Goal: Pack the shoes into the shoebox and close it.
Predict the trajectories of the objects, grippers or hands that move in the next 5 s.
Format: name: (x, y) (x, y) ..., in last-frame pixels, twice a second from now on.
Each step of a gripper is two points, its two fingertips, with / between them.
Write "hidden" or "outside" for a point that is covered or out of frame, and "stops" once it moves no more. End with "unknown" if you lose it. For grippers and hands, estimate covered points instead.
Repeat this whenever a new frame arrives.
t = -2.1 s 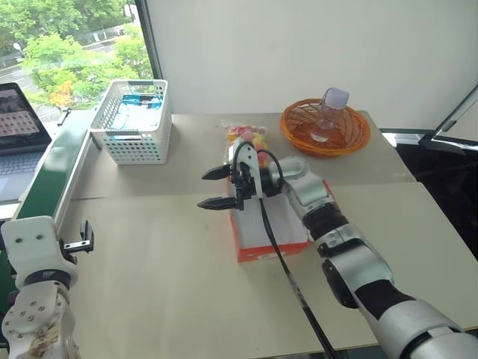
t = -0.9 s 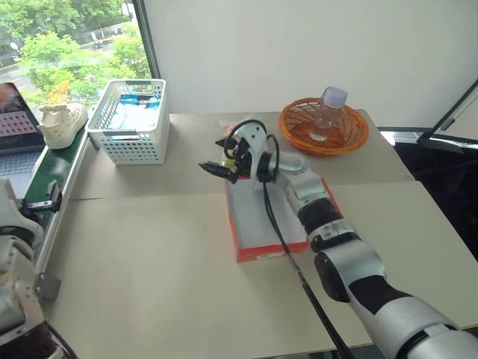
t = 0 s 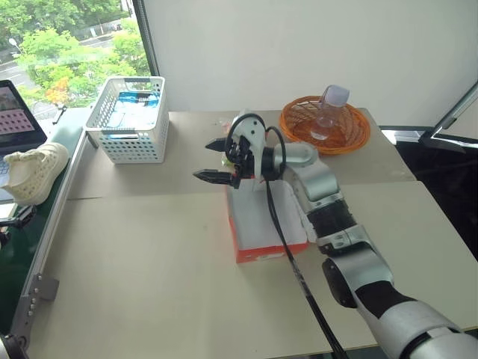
cream clog shoe: (36, 173) (24, 193) (97, 167) (185, 137) (240, 126) (237, 138) (242, 146) (269, 187) (283, 209) (280, 212) (278, 214)
left gripper: (0, 206)/(34, 209) (6, 212)/(37, 218) (76, 189)/(107, 194) (160, 165)/(189, 168) (213, 156)/(240, 160) (210, 169)/(239, 172) (203, 176)/(233, 183) (201, 191)/(228, 201) (199, 196)/(226, 210) (201, 195)/(227, 210) (184, 198)/(212, 211)
right gripper: (205, 146)/(193, 174) (213, 146)/(200, 173) (222, 143)/(211, 159) (232, 139)/(221, 142) (241, 135)/(232, 128) (247, 126)/(243, 117) (248, 130)/(245, 124) (268, 166)/(265, 168) (275, 179)/(271, 189) (266, 163)/(259, 187) (260, 145)/(243, 180)

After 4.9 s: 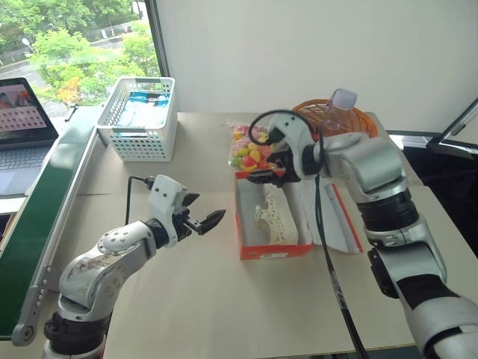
cream clog shoe: hidden hidden (58, 111) (63, 132) (46, 159) (26, 191) (21, 221) (66, 161) (197, 152) (227, 147) (223, 155)
left gripper: (199, 194)/(226, 210) (123, 210)/(155, 214) (47, 225)/(85, 218) (15, 217)/(57, 208) (2, 200)/(30, 196) (6, 196)/(41, 192) (19, 202)/(31, 202) (58, 139)/(69, 140) (196, 135)/(204, 137) (230, 132)/(238, 133) (212, 136)/(232, 141)
right gripper: (264, 142)/(247, 178) (242, 156)/(229, 187) (220, 170)/(210, 196) (238, 152)/(220, 174) (238, 154)/(219, 174) (237, 156)/(219, 176) (237, 156)/(219, 176) (235, 157)/(217, 175) (238, 132)/(232, 122) (240, 129)/(236, 119) (240, 132)/(237, 126)

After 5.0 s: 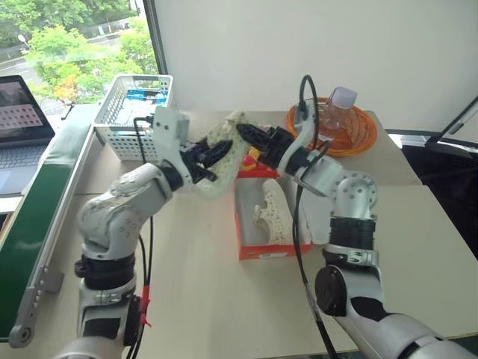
cream clog shoe: (278, 214) (278, 214) (278, 215) (278, 219) (278, 224) (279, 222) (280, 214) stops
cream clog shoe: (223, 155) (241, 183) (256, 208) (257, 220) (257, 232) (258, 235) (259, 231) stops
red shoebox with hinged lid: (275, 216) (275, 216) (275, 217) (275, 222) (275, 226) (275, 226) (277, 222) stops
left gripper: (212, 136)/(232, 141) (196, 148)/(219, 157) (185, 157)/(209, 169) (180, 158)/(205, 171) (176, 160)/(202, 172) (177, 160)/(202, 172) (188, 159)/(211, 173) (207, 165)/(225, 184) (224, 171)/(238, 194) (224, 180)/(235, 205) (223, 188)/(232, 215)
right gripper: (240, 132)/(237, 126) (247, 156)/(244, 156) (253, 178)/(250, 181) (250, 193)/(247, 197) (246, 207)/(243, 213) (246, 208)/(241, 218) (254, 196)/(248, 212) (295, 188)/(289, 198) (347, 189)/(341, 193) (345, 217)/(341, 219) (344, 245)/(341, 245)

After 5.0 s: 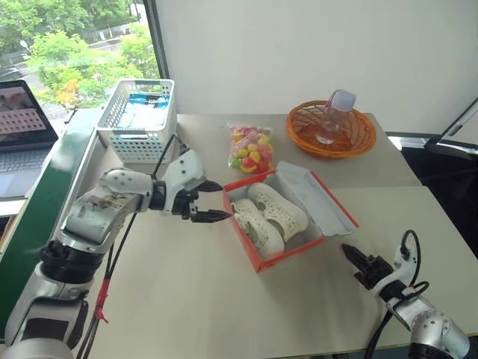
left gripper: (223, 188)/(232, 215) (219, 184)/(228, 210) (216, 182)/(226, 209) (210, 183)/(221, 209) (211, 178)/(222, 204) (209, 178)/(221, 203) (200, 180)/(214, 204) (192, 186)/(209, 209) (190, 190)/(208, 213) (193, 207)/(210, 230) (176, 213)/(196, 230)
right gripper: (344, 245)/(341, 245) (339, 240)/(336, 242) (329, 241)/(326, 244) (320, 246)/(316, 249) (329, 221)/(326, 224) (302, 186)/(299, 188) (258, 195)/(255, 198) (259, 210)/(256, 214) (259, 206)/(256, 212) (311, 193)/(304, 217) (355, 215)/(338, 224)

